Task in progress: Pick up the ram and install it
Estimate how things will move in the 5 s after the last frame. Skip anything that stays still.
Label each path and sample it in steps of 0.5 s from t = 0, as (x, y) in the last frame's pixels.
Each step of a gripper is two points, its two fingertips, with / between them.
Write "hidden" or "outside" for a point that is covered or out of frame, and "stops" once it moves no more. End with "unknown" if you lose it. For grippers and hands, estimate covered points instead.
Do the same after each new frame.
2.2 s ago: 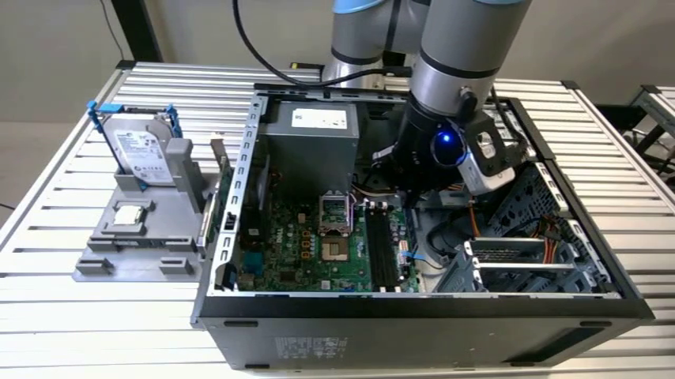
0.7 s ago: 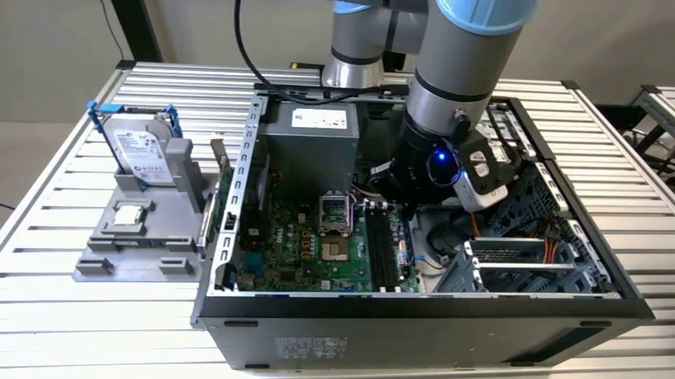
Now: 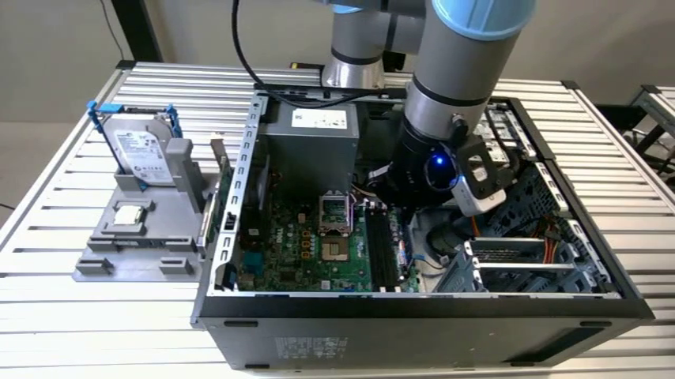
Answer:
RAM stick: (403, 230) (402, 231) (400, 234) (398, 236) (397, 238) stops
gripper: (403, 219)/(403, 219) (402, 221)/(402, 221) (399, 223)/(399, 223) (397, 226)/(397, 226) (395, 227)/(395, 227) stops

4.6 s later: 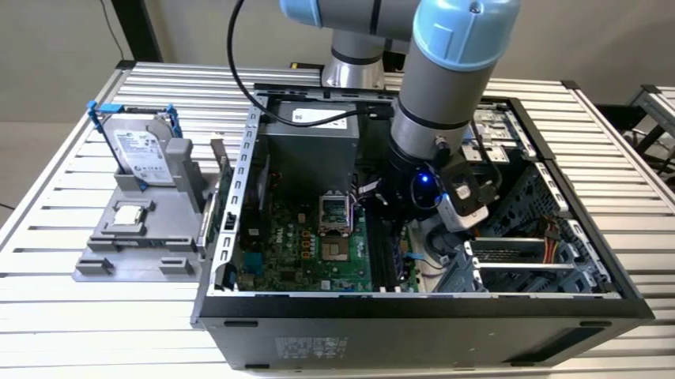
gripper: (393, 231)/(393, 231) (392, 231)/(392, 231) (392, 231)/(392, 231) (392, 232)/(392, 232) (392, 232)/(392, 232) (391, 234)/(391, 234) (391, 235)/(391, 235) (391, 235)/(391, 235) (411, 232)/(373, 231) (422, 228)/(365, 228) (426, 219)/(367, 218)

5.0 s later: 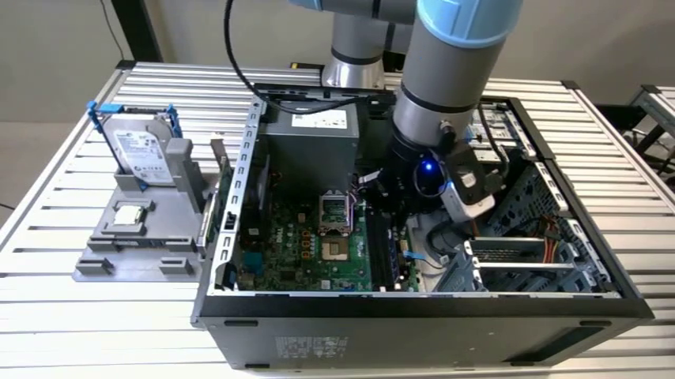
gripper: (426, 219)/(367, 218) (428, 214)/(368, 213) (397, 219)/(397, 219) stops

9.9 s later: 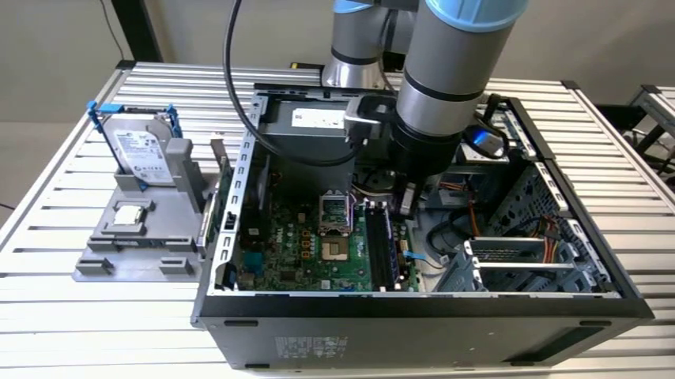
gripper: (396, 217)/(396, 217) (396, 218)/(396, 218) (397, 220)/(397, 220) (396, 222)/(396, 222) (395, 223)/(395, 223) (395, 223)/(395, 223) (395, 223)/(395, 223) (395, 224)/(395, 224) (394, 227)/(394, 227) (393, 230)/(393, 230) (392, 233)/(392, 233)

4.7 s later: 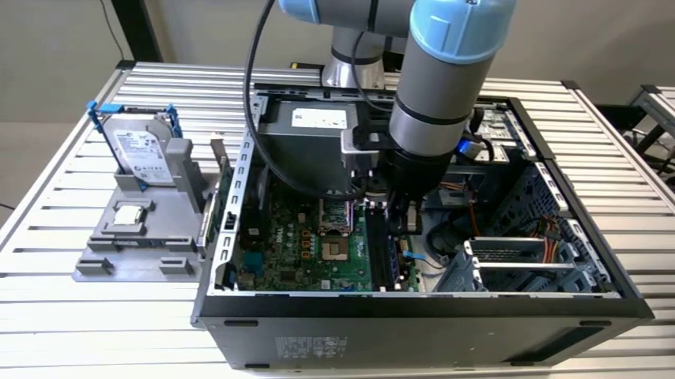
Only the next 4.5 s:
gripper: (392, 231)/(392, 231) (391, 233)/(391, 233) (391, 234)/(391, 234) (393, 229)/(393, 229) (396, 220)/(396, 220) (400, 210)/(400, 210) (403, 199)/(403, 199) (407, 189)/(407, 189) stops

